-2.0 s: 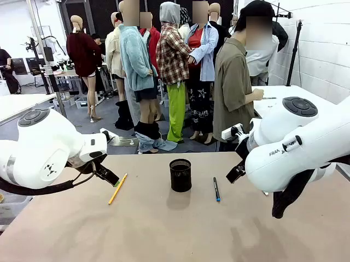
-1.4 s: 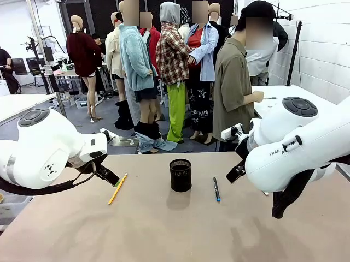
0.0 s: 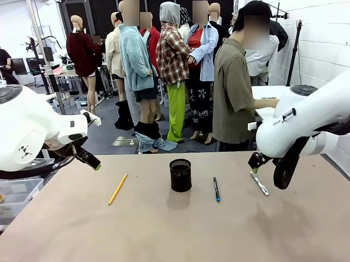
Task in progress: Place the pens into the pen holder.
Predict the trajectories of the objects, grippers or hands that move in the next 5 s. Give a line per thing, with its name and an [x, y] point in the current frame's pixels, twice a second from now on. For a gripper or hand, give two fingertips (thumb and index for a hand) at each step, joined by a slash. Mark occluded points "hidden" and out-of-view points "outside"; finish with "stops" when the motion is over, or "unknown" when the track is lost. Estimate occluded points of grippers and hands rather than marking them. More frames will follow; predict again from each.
white pen: [259, 183] [259, 183] [259, 183] [259, 183] [259, 183] [258, 180] [256, 176] [241, 154] [211, 131] [196, 142] [185, 136]
black pen with red end: [269, 98] [269, 98] hidden [266, 88] [266, 88] [265, 87] [264, 87] [261, 83] hidden hidden hidden
hand on the left: [284, 100]/[288, 104] [280, 106]/[284, 109] [275, 102]/[279, 105] [266, 91]/[269, 93] [265, 89]/[268, 91] [264, 90]/[267, 92] [263, 92]/[266, 94] [261, 94]/[265, 97] outside outside outside
robot's right gripper: [273, 164]/[254, 171] [273, 172]/[253, 176] [274, 175]/[253, 180] [270, 176]/[250, 181] [264, 179]/[252, 182] [257, 181]/[254, 181] [255, 175]/[252, 175] [237, 151]/[235, 152] [210, 121]/[208, 123] [194, 140]/[194, 141] [184, 133]/[183, 134]

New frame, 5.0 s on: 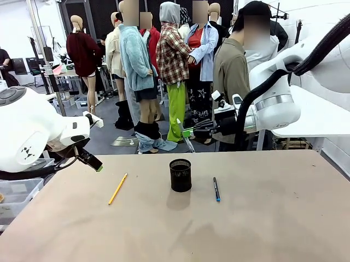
white pen: [185, 136] [184, 135] [179, 144] [175, 152] [178, 159] [180, 165] [182, 169] stops
robot's right gripper: [184, 133]/[183, 134] [182, 133]/[182, 134] [172, 142]/[173, 143] [173, 148]/[173, 149] [173, 150]/[174, 152] [174, 146]/[176, 151] [187, 136]/[191, 144] [212, 134]/[210, 141] [228, 130]/[217, 132] [238, 155]/[220, 155] [231, 156]/[213, 156]

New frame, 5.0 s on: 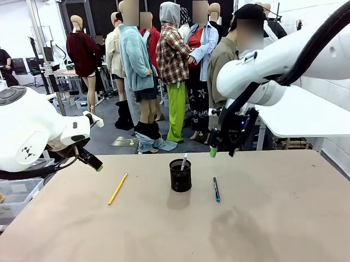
black pen with blue end: [217, 189] [217, 189] [217, 189] [217, 189] [217, 189] [218, 188] [217, 188] [217, 189] [216, 173] [212, 166] [208, 162]
orange pencil: hidden hidden hidden [202, 115] [200, 117] [189, 124] [179, 129] [178, 129] [190, 126] [193, 125] [195, 124]
black pen with red end: hidden hidden hidden [203, 115] [201, 117] [189, 124] [180, 130] [179, 129] [191, 126] [195, 125] [196, 124]
hand on the left: outside outside outside [203, 112]/[202, 116] [201, 114]/[200, 119] [189, 122]/[189, 126] [180, 128]/[181, 132] [180, 127]/[181, 132] [193, 124]/[193, 129] [196, 123]/[196, 127] [197, 122]/[197, 126]
hand on the right: outside outside outside [207, 114]/[207, 118] [204, 115]/[204, 121] [191, 122]/[191, 128] [182, 127]/[182, 134] [182, 126]/[182, 133] [194, 124]/[194, 131] [197, 123]/[197, 130] [199, 122]/[198, 129]
robot's right gripper: [231, 156]/[213, 156] [230, 173]/[213, 175] [229, 176]/[211, 180] [230, 183]/[211, 189] [229, 186]/[211, 191] [223, 191]/[216, 193] [221, 191]/[216, 193] [219, 191]/[217, 192] [218, 176]/[215, 177] [213, 171]/[211, 172] [211, 164]/[209, 165]

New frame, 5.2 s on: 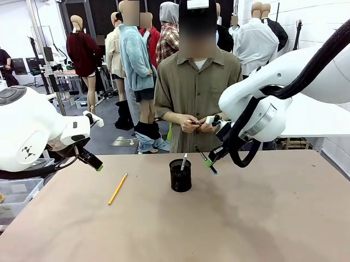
black pen with blue end: [206, 160] [209, 161] [208, 160] [209, 158] [219, 154] [253, 150] [284, 150] [289, 150] [269, 145] [250, 140] [229, 135]
orange pencil: [195, 123] [194, 123] [190, 121] [182, 125] [174, 137] [178, 154] [184, 166] [187, 168] [187, 166] stops
black pen with red end: [196, 123] [195, 123] [192, 122] [184, 125] [176, 136] [179, 156] [182, 172] stops
hand on the left: [197, 121]/[198, 126] [197, 121]/[197, 126] [195, 120]/[196, 124] [185, 122]/[185, 127] [178, 133]/[178, 139] [182, 149]/[180, 157] [184, 145]/[183, 154] [184, 121]/[184, 126] [186, 126]/[186, 131] [189, 131]/[187, 137] [187, 142]/[185, 148]
hand on the right: [199, 121]/[198, 128] [198, 121]/[197, 128] [197, 121]/[195, 129] [195, 125]/[195, 132] [196, 127]/[196, 133] [197, 127]/[197, 133] [197, 127]/[196, 133] [194, 128]/[194, 135] [192, 130]/[190, 139] [190, 132]/[187, 143] [200, 141]/[198, 150]
robot's right gripper: [209, 164]/[208, 165] [214, 165]/[213, 166] [210, 165]/[209, 165] [212, 163]/[212, 164] [215, 159]/[215, 160] [252, 157]/[254, 158] [289, 158]/[291, 159] [287, 155]/[288, 156] [255, 147]/[256, 148] [248, 145]/[250, 146] [226, 142]/[227, 143]

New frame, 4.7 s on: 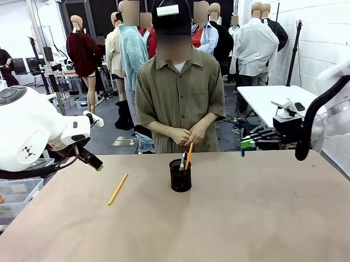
black pen with blue end: [242, 138] [221, 133] [204, 133] [194, 139] [184, 146] [182, 149] [181, 152] [180, 157] [182, 172] stops
hand on the left: [190, 133]/[188, 139] [185, 148]/[183, 154] [183, 157]/[180, 162] outside outside outside outside outside outside outside outside
hand on the right: [189, 133]/[186, 144] [207, 147]/[205, 155] [218, 155]/[217, 161] outside outside outside outside outside outside outside outside
robot's right gripper: [241, 144]/[242, 145] [217, 141]/[218, 142] [201, 136]/[201, 137] [189, 145]/[189, 146] [184, 151]/[184, 152] [182, 152]/[183, 154] [182, 156]/[183, 158] [182, 158]/[182, 160] [182, 154]/[184, 161] [196, 141]/[201, 155] [224, 138]/[229, 153]

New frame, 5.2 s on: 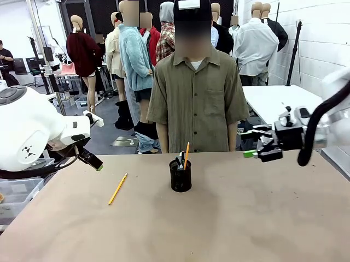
robot's left gripper: [100, 168]/[83, 158] [101, 168]/[84, 157] [115, 169]/[97, 160] [121, 188]/[104, 180] [124, 188]/[106, 180] [127, 190]/[109, 184] [127, 187]/[109, 182] [123, 188]/[110, 184] [122, 187]/[116, 185] [121, 187]/[117, 186] [121, 187]/[120, 186]
robot's right gripper: [240, 138]/[242, 154] [260, 141]/[260, 156] stops

